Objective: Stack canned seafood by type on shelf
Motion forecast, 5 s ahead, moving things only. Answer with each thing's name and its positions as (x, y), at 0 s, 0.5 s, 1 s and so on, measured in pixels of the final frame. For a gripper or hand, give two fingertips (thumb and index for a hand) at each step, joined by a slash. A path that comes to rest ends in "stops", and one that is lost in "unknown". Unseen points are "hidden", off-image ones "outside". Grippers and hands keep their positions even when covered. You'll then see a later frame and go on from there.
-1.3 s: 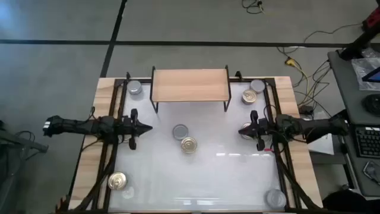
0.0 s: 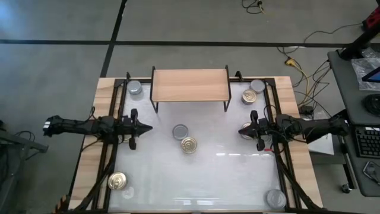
gold pull-tab can: (247, 131) (247, 131) (247, 131) (247, 131) (247, 131) (247, 131) (247, 131) hidden hidden (234, 143) (227, 144)
robot's left gripper: (153, 128)/(153, 128) (153, 128)/(153, 128) (153, 128)/(153, 128) (153, 128)/(153, 128) (153, 128)/(153, 128) (153, 128)/(153, 128) (153, 128)/(153, 128) (153, 128)/(153, 128) (152, 127)/(152, 127) (150, 125)/(150, 125) (161, 123)/(161, 125)
robot's right gripper: (237, 133)/(237, 133) (237, 133)/(237, 133) (237, 133)/(237, 133) (237, 133)/(237, 133) (238, 135)/(238, 135) (249, 129)/(249, 129) (251, 132)/(251, 132) (247, 137)/(248, 137) (239, 137)/(239, 137) (233, 147)/(233, 147) (228, 141)/(229, 139)

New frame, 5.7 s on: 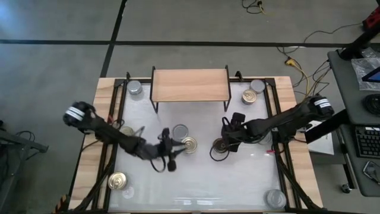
gold pull-tab can: (220, 146) (218, 152) (216, 158) (216, 158) (216, 158) (217, 158) (217, 157) stops
robot's left gripper: (187, 146)/(188, 149) (201, 165)/(202, 168) (202, 168)/(202, 171) (203, 163)/(204, 166) (204, 157)/(206, 163) (209, 152)/(211, 158) (207, 150)/(209, 156) (207, 154)/(208, 160) (212, 153)/(214, 159) stops
robot's right gripper: (226, 135)/(228, 126) (226, 149)/(228, 140) (231, 162)/(231, 152) (227, 163)/(225, 149) (223, 163)/(220, 148) stops

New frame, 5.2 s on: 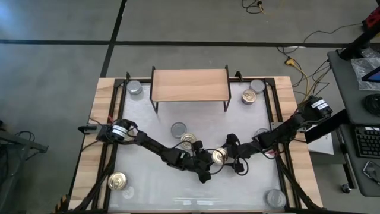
gold pull-tab can: (220, 156) (220, 156) (219, 155) (218, 156) (215, 150) (211, 115) (206, 84) (207, 78) stops
hand on the right: outside outside outside outside outside outside (234, 211)/(241, 206) (235, 205)/(243, 199) (239, 206)/(248, 200) stops
robot's left gripper: (214, 152)/(216, 158) (215, 150)/(217, 158) (215, 148)/(217, 156) (210, 144)/(213, 154) (184, 143)/(188, 152) (174, 145)/(176, 156) (174, 142)/(176, 151) (175, 134)/(177, 143) (176, 122)/(180, 134) (195, 92)/(199, 106) (206, 71)/(211, 80)
robot's right gripper: (221, 164)/(218, 149) (221, 165)/(218, 150) (221, 164)/(218, 149) (220, 165)/(217, 150) (217, 162)/(215, 148) (209, 123)/(211, 109) (205, 88)/(209, 75) (205, 84)/(208, 72) (211, 90)/(214, 77) stops

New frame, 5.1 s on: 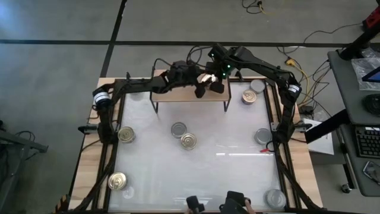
hand on the right: (238, 206)/(246, 200) (238, 206)/(246, 200) (237, 204)/(244, 199) (233, 210)/(240, 206) (234, 207)/(242, 204) (238, 209)/(246, 206) (241, 210)/(249, 207) (239, 208)/(246, 205) outside outside outside
robot's left gripper: (208, 72)/(212, 80) (207, 72)/(211, 80) (201, 67)/(205, 77) (179, 80)/(182, 90) (170, 87)/(173, 97) (171, 91)/(174, 101) (174, 100)/(175, 111) (175, 107)/(175, 118) (172, 128)/(171, 139) (165, 150)/(164, 160) (166, 162)/(164, 172)
robot's right gripper: (210, 89)/(212, 76) (209, 88)/(211, 76) (205, 82)/(208, 69) (203, 82)/(206, 73) (205, 77)/(206, 74) (209, 75)/(210, 73) (213, 80)/(214, 76) (210, 76)/(211, 72) (207, 101)/(207, 94) (197, 157)/(196, 144) (181, 152)/(185, 140)

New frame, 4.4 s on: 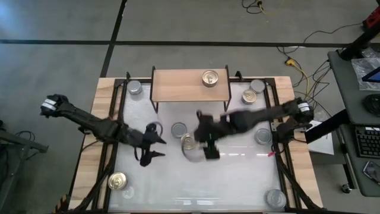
gold pull-tab can: (188, 141) (187, 146) (186, 150) (189, 154) (191, 156) (192, 156) (193, 156) (194, 156) (194, 156) (196, 155) (201, 136)
robot's left gripper: (166, 145)/(165, 156) (166, 162)/(164, 172) (166, 160)/(165, 170) (175, 160)/(175, 170) (178, 152)/(179, 162) (182, 149)/(183, 159) (189, 151)/(190, 161) (190, 151)/(191, 161) (191, 152)/(192, 162) (187, 157)/(187, 169) (182, 163)/(182, 176)
robot's right gripper: (198, 149)/(196, 137) (183, 155)/(187, 142) (183, 163)/(184, 151) (198, 176)/(199, 160) (199, 164)/(202, 149) (193, 166)/(195, 151) (192, 164)/(194, 149) (192, 164)/(194, 149) (192, 163)/(194, 149) (193, 163)/(196, 149) (199, 147)/(203, 132)

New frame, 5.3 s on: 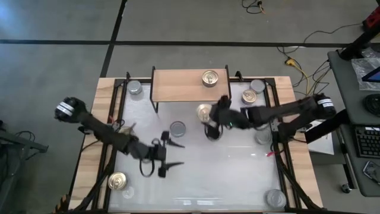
gold pull-tab can: (205, 112) (206, 103) (206, 95) (207, 91) stops
robot's left gripper: (186, 147)/(185, 162) (195, 112)/(194, 125) (206, 95)/(205, 107) (209, 93)/(207, 104) (208, 92)/(206, 103) (206, 86)/(205, 97) (188, 99)/(185, 111) (181, 110)/(179, 123) (180, 118)/(177, 130) (180, 123)/(177, 136) (180, 122)/(177, 135)
robot's right gripper: (201, 121)/(207, 106) (203, 102)/(209, 89) (204, 100)/(210, 88) (204, 101)/(210, 89) (209, 102)/(214, 88) (210, 96)/(214, 82) (203, 90)/(207, 80) (204, 89)/(207, 84) (207, 91)/(209, 86) (207, 90)/(209, 84) (206, 87)/(208, 79)

